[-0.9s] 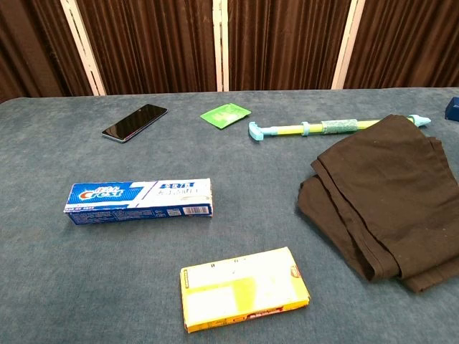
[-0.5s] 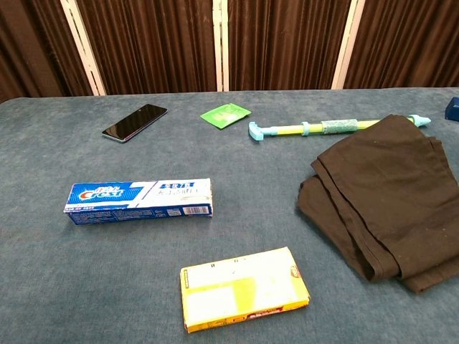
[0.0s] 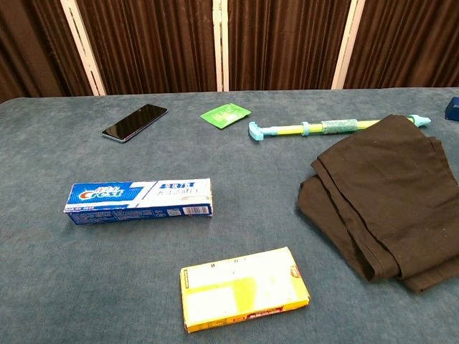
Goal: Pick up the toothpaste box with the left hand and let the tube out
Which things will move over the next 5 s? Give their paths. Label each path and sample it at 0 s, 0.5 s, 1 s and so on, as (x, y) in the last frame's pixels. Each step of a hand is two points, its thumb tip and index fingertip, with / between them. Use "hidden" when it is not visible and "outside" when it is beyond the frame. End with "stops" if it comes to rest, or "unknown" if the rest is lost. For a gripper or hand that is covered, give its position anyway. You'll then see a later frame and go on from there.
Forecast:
blue and white toothpaste box: (140, 201) (140, 201) (140, 201) (140, 201) (139, 202) (134, 193) (108, 163) (66, 121) (38, 74) (23, 41) (27, 59)
blue and white toothpaste tube: hidden hidden hidden hidden hidden hidden hidden hidden (121, 123) (157, 141) (164, 147)
left robot hand: outside outside (35, 204)/(78, 137) (97, 224)/(133, 169) (112, 220)/(138, 179) (117, 210)/(135, 177) (91, 180)/(111, 146) (41, 133)/(71, 100) (6, 82)/(46, 54) outside outside

